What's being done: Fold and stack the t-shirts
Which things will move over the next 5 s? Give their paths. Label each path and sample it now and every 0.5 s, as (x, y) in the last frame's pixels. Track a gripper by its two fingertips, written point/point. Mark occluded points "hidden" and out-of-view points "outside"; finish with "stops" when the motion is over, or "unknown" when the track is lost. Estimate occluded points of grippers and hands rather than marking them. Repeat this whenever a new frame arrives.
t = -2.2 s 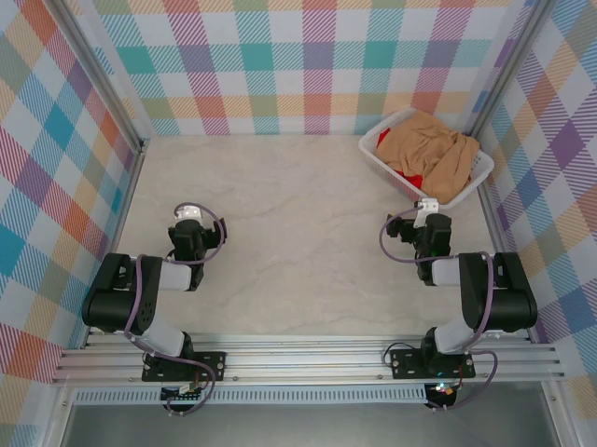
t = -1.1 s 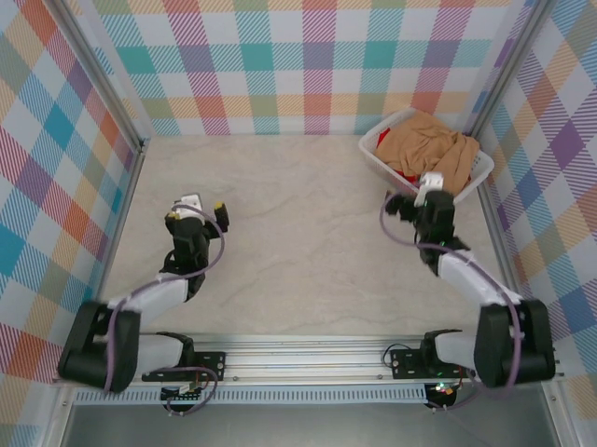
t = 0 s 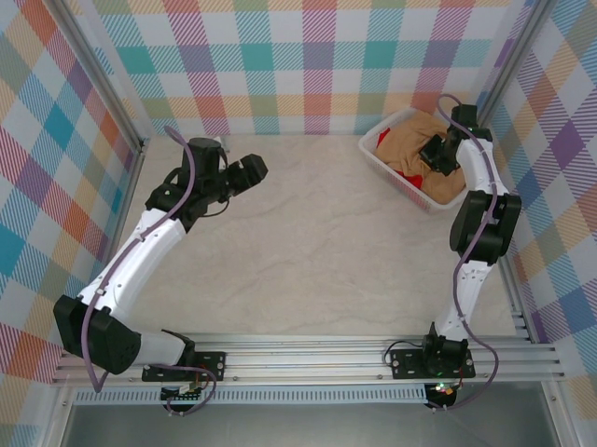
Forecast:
tan printed t-shirt: (429, 155) (412, 141) (334, 126) (269, 235) (270, 238) (271, 240) (271, 240) (271, 240) (268, 238) (263, 232) (260, 228)
white plastic basket: (426, 159) (426, 159) (426, 159) (428, 159) (436, 158) (444, 157) stops
robot's left gripper: (241, 179)/(262, 167) (239, 180)/(260, 169) (201, 188)/(225, 174) (181, 203)/(205, 187) (213, 222)/(234, 208) (210, 221)/(230, 207) (214, 232)/(236, 218) (201, 212)/(222, 195) (223, 215)/(233, 208) (223, 177)/(224, 177) (218, 173)/(218, 173)
robot's right gripper: (425, 162)/(425, 162) (430, 89)/(431, 90) (324, 50)/(325, 50) (277, 190)/(293, 195) (348, 167)/(361, 176) (377, 170)/(389, 180) (354, 164)/(369, 173) (310, 197)/(325, 203) (301, 199)/(307, 201) (311, 172)/(313, 173) (291, 204)/(310, 202)

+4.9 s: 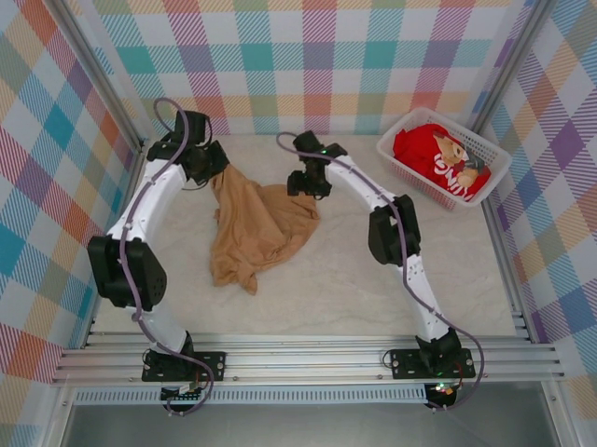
tan printed t-shirt: (259, 227) (258, 226) (258, 198) (268, 139) (278, 158) (288, 205) (293, 226) (293, 226) (291, 219) (286, 204) (275, 132)
robot's left gripper: (219, 166)/(220, 165) (216, 187)/(216, 187) (196, 114)/(196, 114) (171, 72)/(171, 72) (230, 261)/(239, 257) (175, 243)/(189, 224) (186, 227)/(194, 211) (198, 247)/(203, 237) (200, 233)/(200, 233) (189, 192)/(189, 192) (155, 70)/(155, 69)
robot's right gripper: (295, 192)/(314, 192) (307, 202)/(307, 202) (330, 129)/(330, 129) (364, 63)/(364, 63) (371, 249)/(374, 251) (364, 209)/(379, 215) (341, 205)/(355, 210) (329, 188)/(344, 192) (319, 174)/(332, 177) (324, 169)/(324, 169) (362, 60)/(362, 60)

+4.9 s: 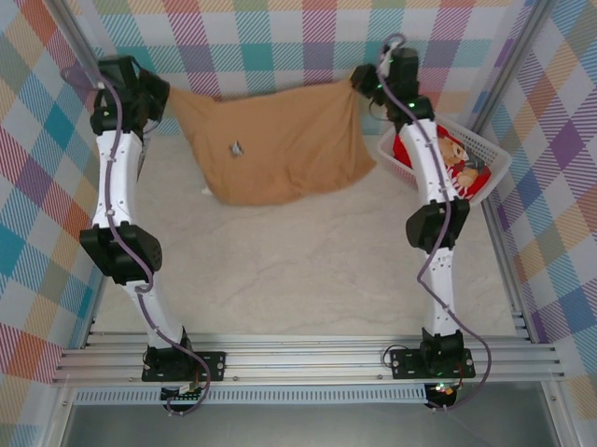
tan printed t-shirt: (277, 142) (271, 135) (276, 192) (277, 196) (277, 196) (277, 196) (277, 196) (279, 200) (281, 208) stops
robot's left gripper: (163, 87)/(163, 87) (182, 157)/(182, 157) (183, 263)/(194, 244) (183, 241)/(189, 233) (193, 254)/(203, 240) (209, 240)/(217, 231) (218, 239)/(218, 239) (235, 272)/(235, 272) (223, 279)/(232, 268) (212, 303)/(218, 293) (195, 289)/(195, 289)
robot's right gripper: (352, 75)/(352, 75) (357, 116)/(358, 117) (371, 222)/(382, 230) (358, 225)/(367, 231) (355, 230)/(364, 236) (353, 229)/(362, 235) (353, 225)/(362, 231) (355, 227)/(364, 232) (357, 231)/(367, 236) (358, 235)/(367, 240) (370, 246)/(379, 253)

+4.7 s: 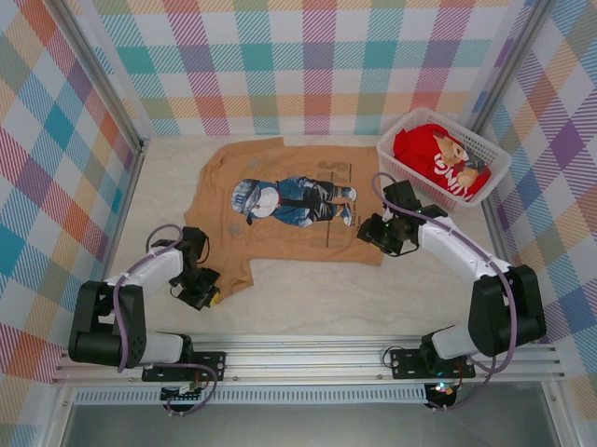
tan printed t-shirt: (279, 210) (278, 211) (276, 209) (273, 194) (270, 180) (252, 219) (263, 182) (257, 144) (247, 185) (251, 222) (265, 225)
robot's left gripper: (213, 302)/(214, 301) (192, 291)/(192, 290) (193, 290)/(193, 290) (191, 272)/(191, 272) (140, 176)/(140, 176) (104, 108)/(104, 108) (178, 77)/(178, 76) (104, 48)/(104, 48) (215, 297)/(215, 297) (214, 304)/(214, 304) (229, 304)/(229, 304)
robot's right gripper: (361, 237)/(371, 243) (374, 259)/(383, 267) (369, 264)/(377, 272) (367, 245)/(367, 246) (372, 156)/(373, 156) (391, 139)/(391, 139) (359, 109)/(359, 110) (400, 45)/(400, 46) (355, 239)/(356, 239) (362, 245)/(362, 245) (387, 270)/(387, 270)

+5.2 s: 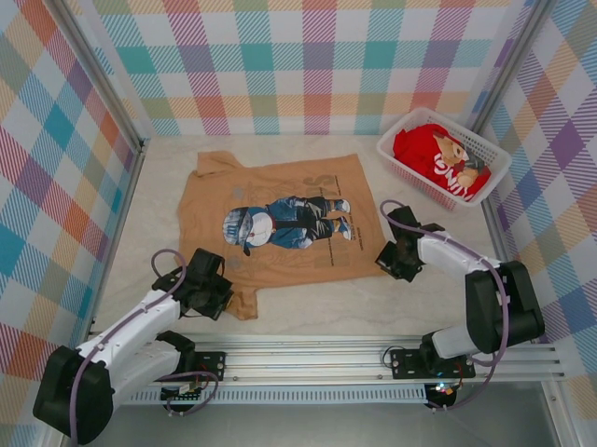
tan printed t-shirt: (271, 227) (271, 227) (271, 227) (252, 232) (241, 236) stops
robot's left gripper: (229, 298)/(229, 298) (221, 279)/(229, 262) (202, 234)/(205, 226) (183, 231)/(185, 225) (175, 198)/(179, 188) (198, 167)/(207, 157) (192, 175)/(199, 169) (196, 174)/(196, 174) (190, 174)/(201, 164) (177, 169)/(180, 163) (173, 185)/(177, 180)
robot's right gripper: (387, 271)/(388, 271) (385, 253)/(392, 257) (363, 234)/(369, 238) (336, 220)/(341, 223) (321, 215)/(328, 218) (326, 218)/(332, 221) (329, 223)/(335, 226) stops

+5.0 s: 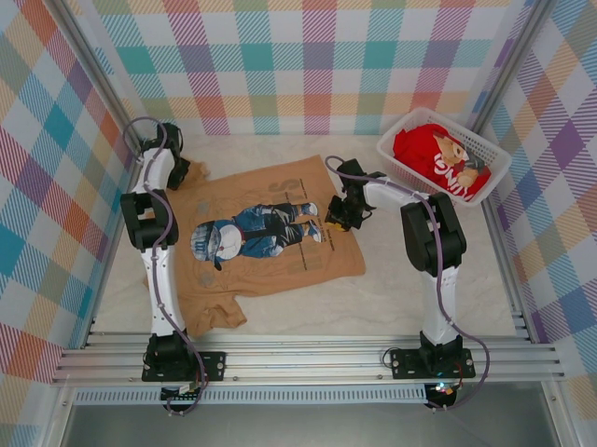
tan printed t-shirt: (243, 238) (243, 238) (243, 238) (277, 218) (284, 214) (284, 214) (284, 214) (284, 214) (276, 223) stops
robot's left gripper: (173, 186)/(177, 180) (170, 180)/(179, 168) (191, 208)/(197, 200) (229, 178)/(235, 170) (226, 188)/(240, 174) (209, 276)/(220, 260) (223, 285)/(230, 271) (225, 279)/(225, 279) (210, 322)/(210, 322) (215, 325)/(215, 325) (216, 316)/(216, 315)
robot's right gripper: (330, 224)/(335, 227) (318, 195)/(325, 198) (309, 189)/(315, 192) (347, 181)/(352, 185) (350, 177)/(359, 182) (349, 205)/(358, 211) (359, 232)/(368, 237) (360, 235)/(369, 241) (363, 243)/(372, 248) (381, 264)/(391, 271) (382, 274)/(389, 279)

